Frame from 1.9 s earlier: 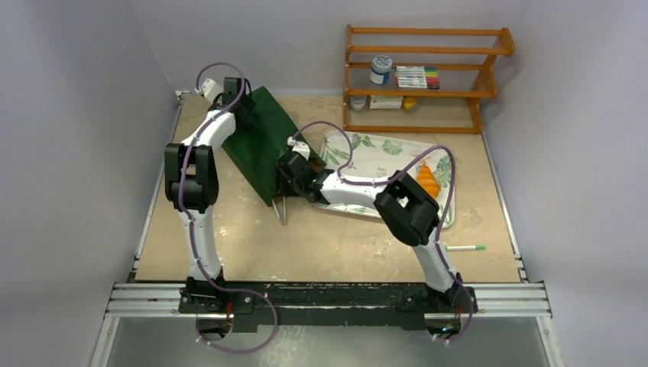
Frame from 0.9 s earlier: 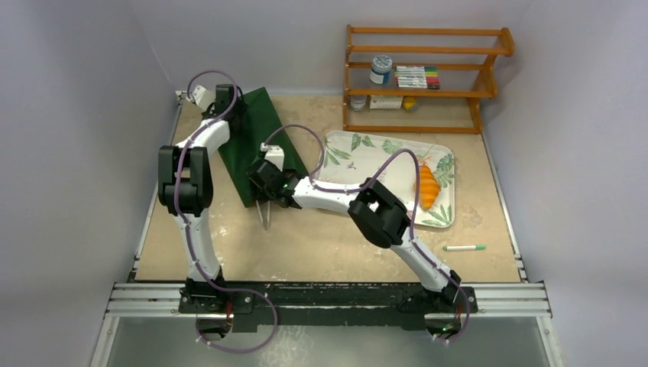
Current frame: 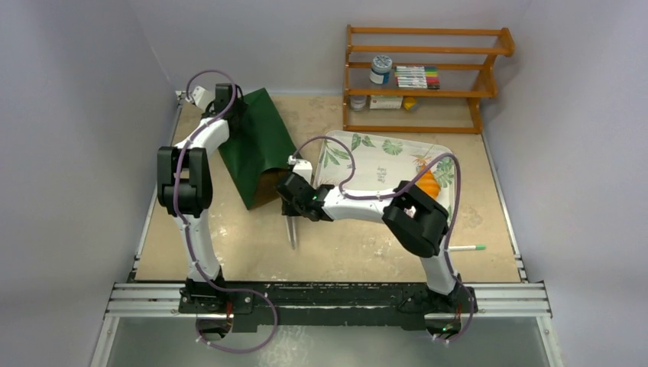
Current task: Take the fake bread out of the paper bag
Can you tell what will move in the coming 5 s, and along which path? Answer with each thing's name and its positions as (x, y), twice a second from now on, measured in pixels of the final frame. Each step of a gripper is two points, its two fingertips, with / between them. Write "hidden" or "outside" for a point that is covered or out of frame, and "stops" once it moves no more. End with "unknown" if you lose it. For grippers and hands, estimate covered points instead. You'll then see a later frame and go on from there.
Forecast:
metal tongs: (287, 208) (294, 224) (302, 241) (326, 250) (359, 250) (379, 230) (384, 207) (385, 207) (385, 210) (380, 213) (360, 229)
brown bread slice: hidden hidden (274, 197) (307, 197) (358, 195) (391, 179) (400, 164) (402, 166) stops
robot's right gripper: (285, 206)/(292, 206) (291, 217)/(298, 216) (295, 239)/(302, 237) (332, 254)/(339, 253) (369, 250)/(376, 252) (379, 220)/(385, 224) (381, 206)/(387, 210) (378, 205)/(391, 212) (378, 207)/(392, 215) (378, 208)/(392, 217) (357, 229)/(371, 234)

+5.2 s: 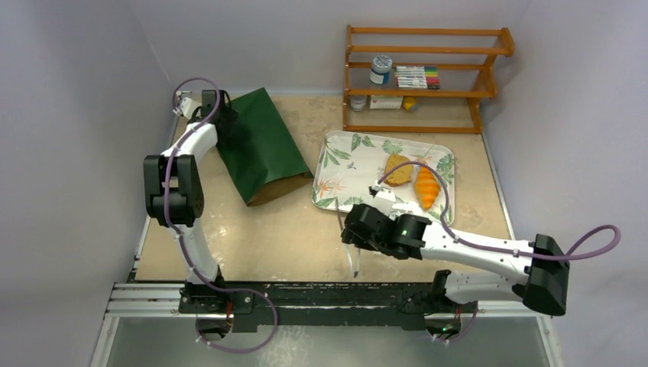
green paper bag: (261, 147) (260, 148) (256, 149) (256, 149) (256, 149) (255, 148) (252, 146) (250, 142) (250, 136) (249, 129) (249, 128)
metal tongs: (350, 236) (323, 238) (299, 233) (292, 231) (289, 229) (284, 212) (277, 193) (272, 178) (271, 169) (270, 159) (270, 157)
robot's left gripper: (226, 135)/(233, 119) (219, 144)/(227, 127) (198, 142)/(202, 122) (197, 146)/(200, 127) (201, 154)/(205, 135) (202, 152)/(207, 134) (203, 148)/(208, 130) (199, 131)/(204, 112) (198, 124)/(203, 106) (199, 115)/(204, 97) (202, 116)/(206, 98)
robot's right gripper: (344, 234)/(359, 238) (312, 237)/(328, 237) (291, 235)/(307, 234) (281, 227)/(295, 225) (280, 227)/(294, 225) (279, 208)/(292, 206) (272, 191)/(285, 190) (265, 182)/(279, 180) (271, 170)/(284, 169) (267, 159)/(282, 158) (263, 158)/(281, 157)

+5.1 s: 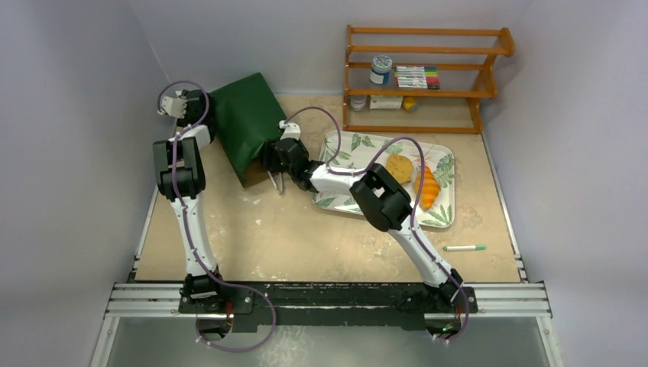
green paper bag: (249, 128) (252, 129) (257, 131) (257, 131) (256, 132) (259, 132) (263, 133) (267, 135) stops
metal tongs: (270, 157) (270, 160) (270, 165) (267, 164) (263, 163) (267, 167) (275, 173) (280, 189) (280, 192) (282, 194) (287, 195)
robot's left gripper: (202, 116)/(206, 99) (204, 116)/(209, 99) (209, 116)/(213, 99) (209, 118)/(213, 101) (210, 118)/(214, 102) (211, 119)/(214, 102) (214, 121)/(218, 105) (215, 125)/(217, 108) (214, 130)/(217, 113) stops
robot's right gripper: (263, 158)/(281, 157) (262, 161)/(280, 160) (261, 168)/(280, 168) (263, 170)/(278, 171) (259, 165)/(274, 166) (260, 162)/(267, 162) (271, 171)/(277, 172) (279, 196)/(285, 195) (272, 193)/(288, 191) (283, 193)/(303, 191) (293, 201)/(313, 199)

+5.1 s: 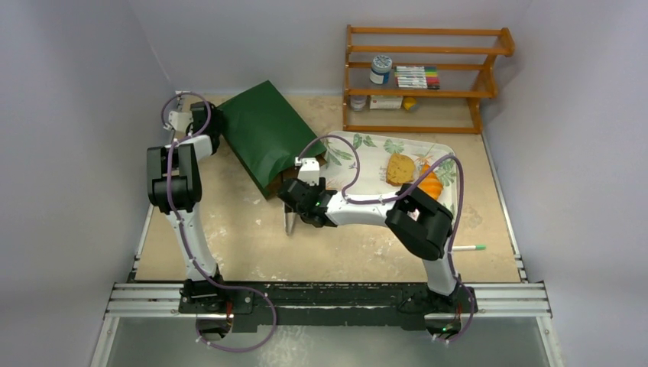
metal tongs: (289, 196) (288, 196) (288, 196) (288, 196) (292, 193) (295, 186) (292, 172) (287, 159) (282, 156) stops
robot's left gripper: (215, 131)/(218, 113) (215, 131)/(218, 113) (215, 131)/(218, 114) (214, 131)/(217, 114) (212, 130)/(216, 113) (196, 106)/(202, 88) (203, 106)/(210, 88) stops
robot's right gripper: (292, 200)/(313, 198) (278, 198)/(301, 196) (283, 206)/(306, 204) (284, 203)/(300, 202) (294, 200)/(305, 198) (294, 196)/(305, 193) (291, 178)/(303, 175) (285, 168)/(297, 165) (283, 165)/(296, 161) (276, 161)/(290, 157) (276, 159)/(287, 156)

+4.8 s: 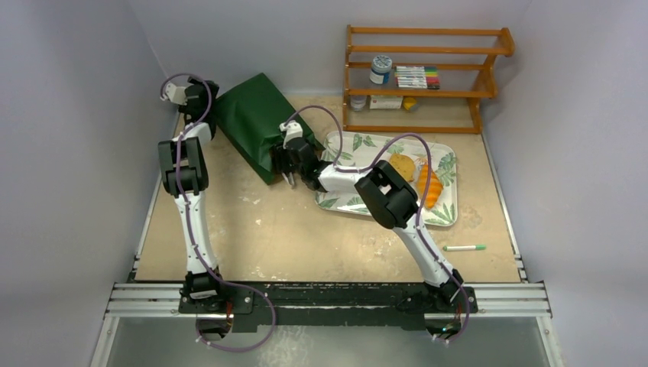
green paper bag: (266, 127) (266, 126) (265, 125) (265, 126) (260, 142) (259, 156) (260, 158) (261, 157) (263, 157) (263, 157) (269, 148)
metal tongs: (277, 153) (280, 153) (280, 151) (280, 152) (287, 171) (287, 189) (290, 190) (292, 187) stops
robot's left gripper: (205, 101)/(212, 84) (202, 109)/(207, 91) (201, 110)/(205, 91) (201, 111)/(205, 92) (201, 115)/(206, 95) (210, 115)/(216, 96) (197, 102)/(205, 81) (205, 120)/(213, 99) (210, 132)/(218, 112) (217, 134)/(221, 122) (220, 127)/(220, 126)
robot's right gripper: (276, 159)/(286, 156) (280, 160)/(289, 157) (277, 159)/(291, 154) (280, 157)/(285, 155) (289, 175)/(294, 173) (287, 199)/(292, 197) (285, 188)/(290, 186) (292, 192)/(297, 190) stops

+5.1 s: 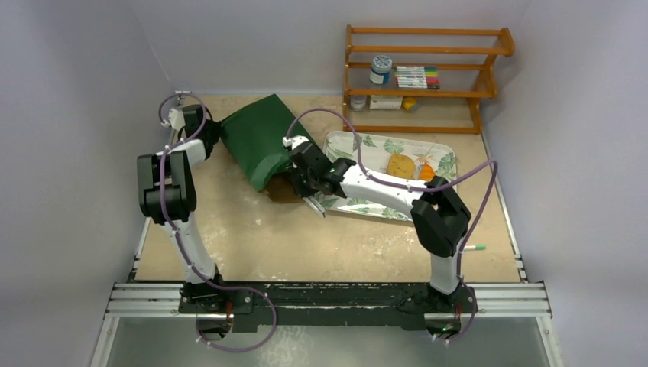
green paper bag: (270, 147) (283, 141) (282, 143) (280, 145) (278, 145) (275, 143) (276, 143) (277, 140) (273, 135) (260, 130) (251, 129)
metal tongs: (297, 185) (314, 195) (315, 199) (307, 206) (300, 194) (297, 191) (303, 197) (317, 203) (333, 213) (344, 223) (351, 224)
brown bread slice: hidden hidden hidden hidden hidden hidden hidden hidden (309, 162) (321, 167) (335, 165)
robot's left gripper: (220, 127)/(220, 126) (228, 127)/(228, 126) (224, 128)/(224, 128) (222, 129)/(222, 129) (220, 131)/(220, 130) (217, 130)/(217, 129) (217, 130)/(218, 130) (218, 129)/(218, 129) (214, 127)/(214, 126) (198, 129)/(198, 128) (188, 134)/(188, 134)
robot's right gripper: (296, 191)/(302, 188) (310, 198)/(315, 195) (312, 205)/(320, 202) (304, 209)/(316, 204) (297, 198)/(310, 194) (296, 194)/(301, 191) (305, 198)/(306, 197) (318, 204)/(319, 203) (334, 212)/(335, 212) (344, 225)/(345, 224) (355, 225)/(357, 225)

